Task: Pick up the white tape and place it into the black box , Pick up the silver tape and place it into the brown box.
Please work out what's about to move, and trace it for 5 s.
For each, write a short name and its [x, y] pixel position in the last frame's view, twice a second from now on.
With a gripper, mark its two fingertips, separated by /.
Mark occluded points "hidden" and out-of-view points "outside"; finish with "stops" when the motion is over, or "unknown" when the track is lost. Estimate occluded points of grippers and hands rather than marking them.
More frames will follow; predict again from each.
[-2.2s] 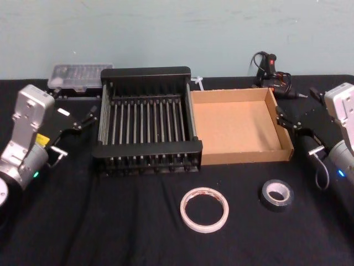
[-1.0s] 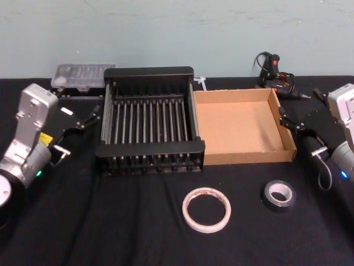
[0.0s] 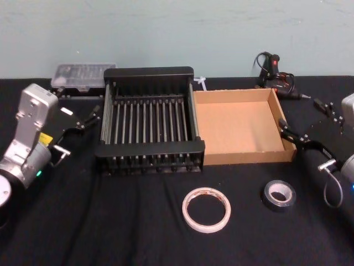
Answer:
silver tape roll: [278, 196] [278, 196] [278, 196] [278, 196] [278, 196] [278, 196] [278, 195] [279, 195] [281, 195] [282, 191] [281, 183]
robot's right gripper: [280, 118]/[313, 102] [281, 140]/[313, 123] [285, 166]/[316, 148] [284, 185]/[314, 170] [282, 191]/[311, 176] [278, 191]/[307, 177] [278, 191]/[306, 177] [283, 188]/[301, 179] [291, 185]/[296, 183] [291, 185]/[295, 183] [290, 177]/[294, 175]

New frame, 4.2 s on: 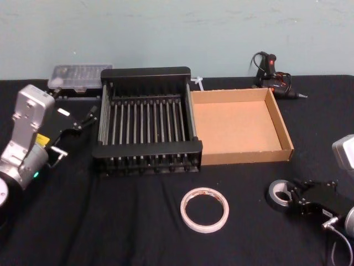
silver tape roll: [283, 196] [281, 188] [280, 179] [281, 170] [280, 154] [276, 138] [270, 124] [262, 112] [255, 110] [247, 109] [246, 110]
robot's right gripper: [291, 185]/[295, 183] [292, 183]/[296, 181] [289, 172]/[293, 170] [290, 160]/[295, 158] [291, 145]/[295, 143] [289, 125]/[293, 124] [280, 113]/[285, 112] [272, 103]/[276, 102] [264, 100]/[268, 99] [256, 100]/[260, 98] [256, 100]/[261, 98]

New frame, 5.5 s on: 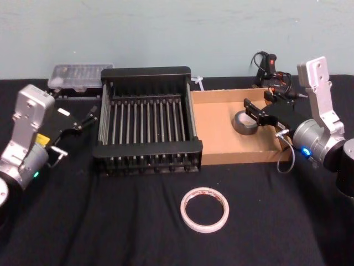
robot's right gripper: [250, 101]/[266, 95] [244, 103]/[272, 94] [243, 105]/[270, 95] [238, 112]/[265, 103] [237, 125]/[265, 112] [239, 149]/[265, 131] [232, 175]/[258, 153] [222, 190]/[247, 167] [214, 194]/[237, 172] [209, 198]/[231, 174] [209, 200]/[231, 176]

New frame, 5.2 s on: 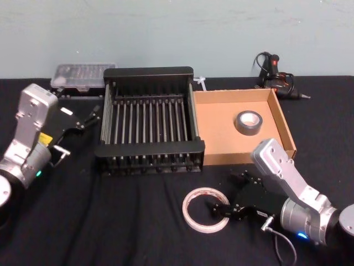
white tape roll: [205, 210] [205, 210] [205, 210] [206, 210] [206, 209] [210, 209] [212, 207] [210, 203] [208, 197] [209, 184] [210, 168]
robot's right gripper: [209, 200]/[231, 176] [211, 201]/[232, 177] [210, 202]/[232, 178] [211, 200]/[231, 178] [216, 194]/[226, 183] [222, 190]/[224, 188] [222, 190]/[224, 188] [220, 187]/[223, 184] [219, 181]/[221, 179] [222, 165]/[224, 162] [224, 151]/[226, 149]

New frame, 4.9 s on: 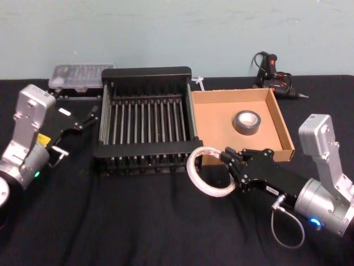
white tape roll: [211, 172] [206, 155] [199, 139] [189, 126] [178, 113] [171, 107] [166, 103] [160, 98] [162, 104] [166, 113] [167, 116]
robot's right gripper: [224, 154]/[226, 151] [223, 139]/[225, 137] [211, 123]/[214, 121] [203, 111]/[206, 109] [192, 99]/[195, 97] [182, 91]/[185, 90] [176, 85]/[179, 83] [175, 85]/[177, 83] [171, 86]/[180, 81] [164, 90]/[185, 77] [163, 92]/[189, 77]

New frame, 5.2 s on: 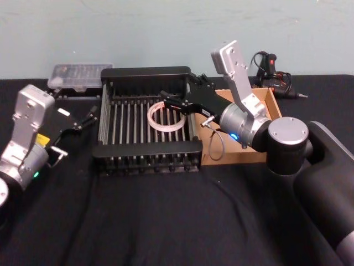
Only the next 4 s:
robot's right gripper: [165, 92]/[191, 77] [171, 92]/[198, 77] [183, 96]/[211, 81] [203, 96]/[233, 84] [224, 101]/[256, 91] [235, 114]/[267, 105] [239, 123]/[271, 116] stops

